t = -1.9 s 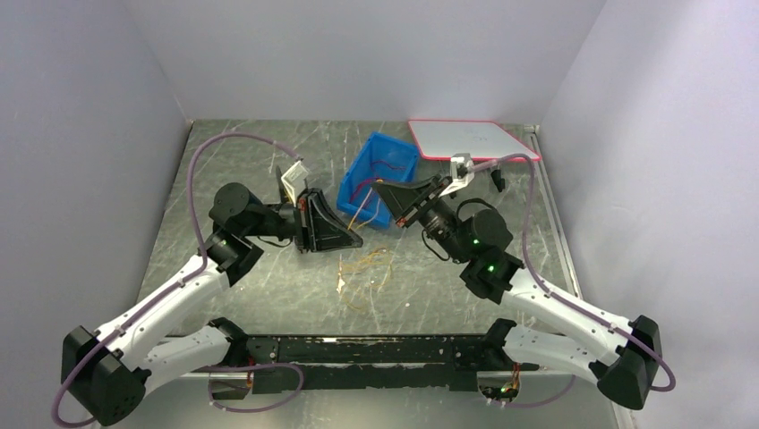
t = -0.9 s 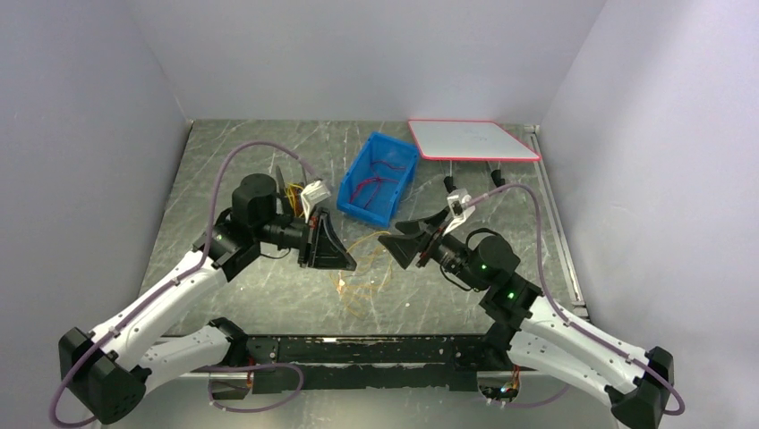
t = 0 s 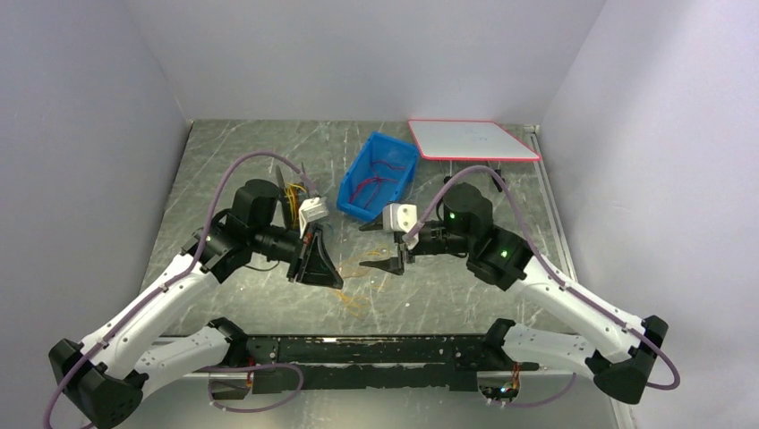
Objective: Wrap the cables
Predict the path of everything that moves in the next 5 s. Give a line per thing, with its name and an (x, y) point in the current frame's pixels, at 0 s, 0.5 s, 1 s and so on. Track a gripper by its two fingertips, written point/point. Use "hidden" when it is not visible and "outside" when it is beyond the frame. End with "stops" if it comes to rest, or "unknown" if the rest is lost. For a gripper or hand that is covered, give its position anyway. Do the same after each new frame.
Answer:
black cable spool: (295, 207) (295, 207) (295, 207) (295, 207) (295, 207) (295, 207) (296, 207) (297, 205) (299, 203) (305, 209) (323, 227)
thin yellow cable: (364, 275) (364, 275) (364, 275) (364, 275) (366, 272) (369, 267) (370, 267) (370, 267) (370, 267) (374, 265) (396, 254)
robot's left gripper: (343, 285)/(343, 285) (342, 286)/(342, 286) (342, 287)/(342, 288) (341, 284)/(340, 291) (328, 245)/(337, 260) (286, 215)/(309, 218) (272, 215)/(295, 210) (276, 211)/(286, 208) (282, 209)/(283, 209) (286, 213)/(287, 213) (304, 227)/(305, 227)
robot's right gripper: (359, 262)/(358, 231) (366, 270)/(363, 250) (363, 265)/(361, 254) (362, 258)/(362, 258) (380, 236)/(380, 236) (396, 211)/(396, 211) (396, 211)/(396, 211) (395, 213)/(395, 213) (394, 214)/(394, 214) (400, 217)/(400, 217) (455, 177)/(455, 177)

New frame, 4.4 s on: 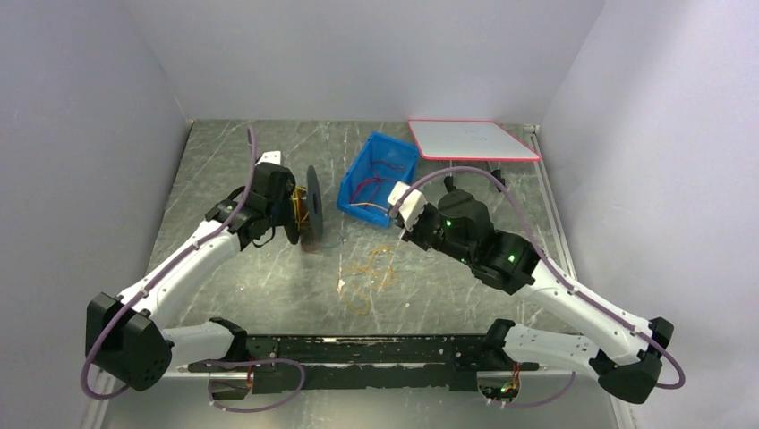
black cable spool: (302, 207) (321, 225) (335, 241) (341, 255) (345, 259) (344, 263) (341, 266) (339, 271) (341, 271) stops
thin yellow cable: (372, 267) (385, 256) (457, 239) (418, 247) (408, 256) (404, 259) (399, 258) (388, 259) (384, 261) stops
robot's left gripper: (285, 212)/(286, 212) (302, 226)/(303, 226) (316, 238)/(316, 238) (321, 252)/(322, 253) (326, 252)/(327, 253) (329, 250)/(336, 255) (326, 251)/(336, 258) (330, 251)/(342, 262) (332, 252)/(342, 262) (336, 257)/(338, 258) (335, 258)/(336, 258)
robot's right gripper: (398, 217)/(398, 217) (443, 185)/(443, 185) (491, 153)/(491, 153) (423, 199)/(423, 199) (402, 234)/(402, 234) (383, 233)/(383, 233) (377, 229)/(377, 229) (365, 238)/(365, 238) (355, 249)/(355, 249) (351, 249)/(351, 249) (352, 246)/(351, 242)

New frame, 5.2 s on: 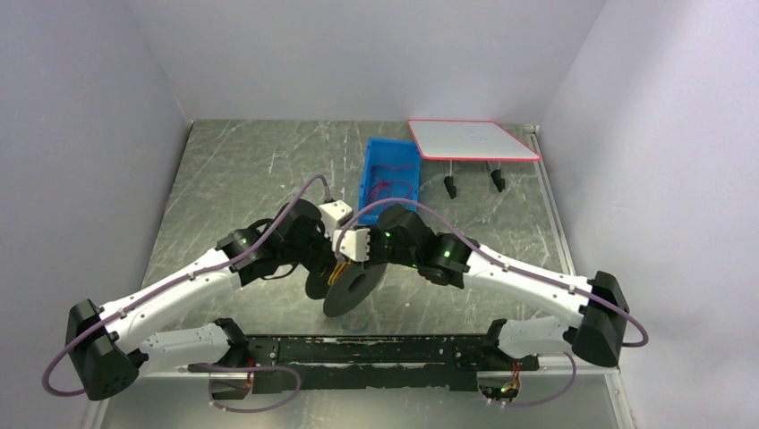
black cable spool: (344, 274) (332, 256) (330, 241) (328, 234) (328, 232) (330, 230) (333, 224) (334, 211) (332, 211) (329, 240) (332, 240)
thin yellow cable: (381, 263) (383, 255) (377, 244) (373, 238) (371, 238) (371, 238) (372, 235) (374, 225) (384, 211) (400, 206) (396, 212)
robot's left gripper: (334, 257)/(334, 258) (317, 243)/(318, 243) (317, 229)/(318, 229) (314, 222)/(315, 222) (312, 221)/(313, 222) (313, 217)/(314, 218) (315, 211)/(316, 212) (316, 199)/(317, 199) (315, 193)/(316, 194) (311, 226)/(312, 227) (313, 231)/(313, 232)
robot's right gripper: (362, 242)/(362, 232) (380, 247)/(389, 230) (386, 252)/(411, 238) (378, 272)/(400, 262) (360, 266)/(375, 258) (360, 266)/(371, 260) (368, 265)/(369, 265) (388, 269)/(388, 269) (409, 251)/(409, 251) (457, 205)/(457, 205) (459, 220)/(459, 220)

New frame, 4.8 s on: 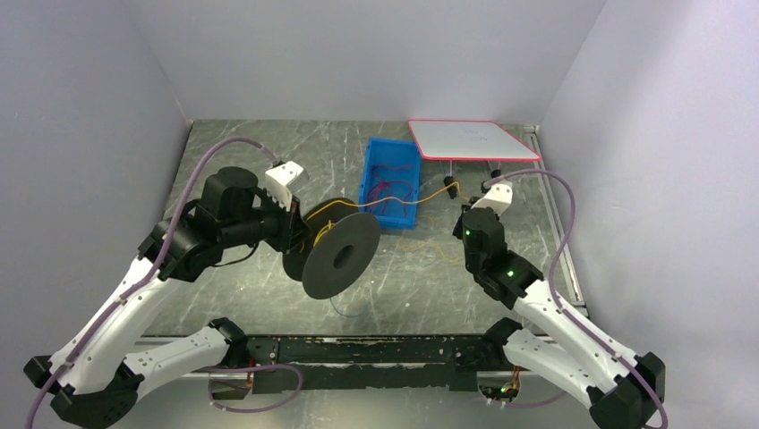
black cable spool: (331, 247) (334, 226) (329, 199) (314, 189) (307, 189) (305, 197) (307, 210) (309, 225) (314, 238) (319, 249) (321, 252)
thin yellow cable: (400, 209) (387, 219) (366, 219) (346, 224) (336, 227) (330, 231) (325, 239) (331, 239) (341, 238) stops
robot's left gripper: (312, 231)/(313, 232) (315, 218)/(316, 219) (307, 187)/(308, 187) (287, 177)/(288, 177) (285, 179)/(286, 178) (284, 191)/(285, 191) (287, 198)/(288, 198) (291, 208)/(292, 208) (301, 218)/(302, 218) (310, 227)/(311, 227) (311, 230)/(312, 230)
robot's right gripper: (467, 209)/(467, 209) (441, 244)/(441, 244) (397, 277)/(397, 277) (363, 308)/(363, 308) (331, 313)/(331, 313) (318, 311)/(318, 311) (298, 297)/(298, 297) (305, 243)/(305, 243) (336, 203)/(336, 203) (347, 190)/(347, 190) (373, 219)/(373, 219)

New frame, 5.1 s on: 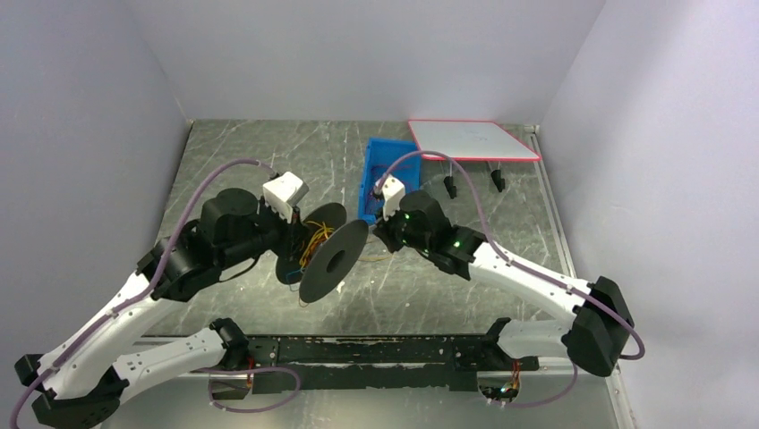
black cable spool: (321, 251) (321, 256) (322, 245) (322, 232) (320, 224) (319, 225) (318, 226) (318, 218) (314, 185) (293, 170) (292, 176)
thin yellow cable: (339, 243) (333, 246) (334, 236) (335, 223) (332, 216) (329, 215) (327, 216) (327, 215) (324, 220) (313, 221) (313, 227)
robot's left gripper: (312, 229)/(312, 229) (309, 232)/(310, 232) (311, 219)/(311, 219) (304, 201)/(305, 202) (303, 199)/(303, 199) (300, 199)/(301, 200) (299, 201)/(300, 201) (300, 195)/(301, 196) (295, 166)/(296, 166) (268, 156)/(269, 156) (270, 160)/(271, 160)
robot's right gripper: (375, 229)/(375, 229) (367, 252)/(367, 252) (366, 257)/(376, 247) (384, 256)/(400, 245) (377, 247)/(396, 241) (363, 227)/(380, 222) (367, 226)/(371, 224) (374, 236)/(374, 236) (371, 280)/(371, 280) (365, 314)/(365, 314) (342, 328)/(342, 328)

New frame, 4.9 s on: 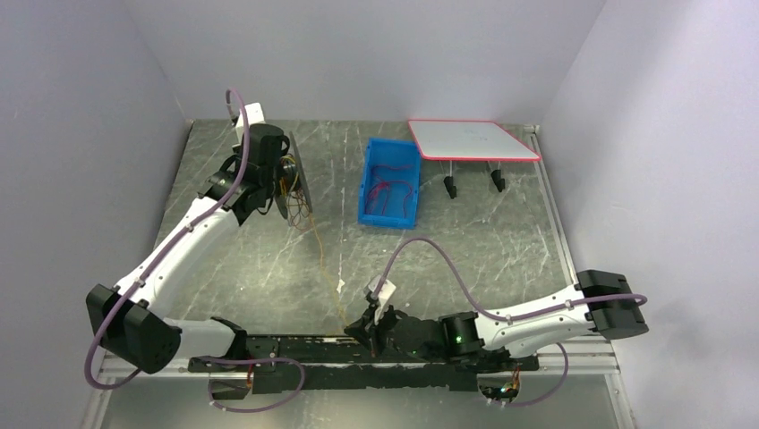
black cable spool: (291, 177) (295, 175) (302, 201) (309, 222) (314, 248) (318, 257) (316, 249) (324, 247) (330, 239) (330, 232) (327, 230)
thin yellow cable: (313, 228) (313, 225) (311, 225) (314, 231) (320, 240) (322, 242) (318, 237) (322, 235) (324, 225) (323, 219) (319, 216)
robot's left gripper: (268, 161)/(269, 161) (272, 158)/(273, 158) (283, 179)/(284, 179) (293, 202)/(294, 202) (304, 227)/(305, 227) (307, 235)/(308, 235) (304, 220)/(304, 221) (312, 222)/(313, 223) (314, 211)/(314, 212) (309, 202)/(309, 203) (303, 199)/(304, 200)
robot's right gripper: (346, 328)/(346, 328) (329, 321)/(329, 321) (313, 279)/(313, 279) (339, 210)/(339, 210) (355, 168)/(355, 168) (364, 161)/(364, 161) (373, 216)/(373, 216) (364, 244)/(366, 242) (360, 249)/(368, 241) (362, 253)/(371, 245) (362, 256)/(370, 248)

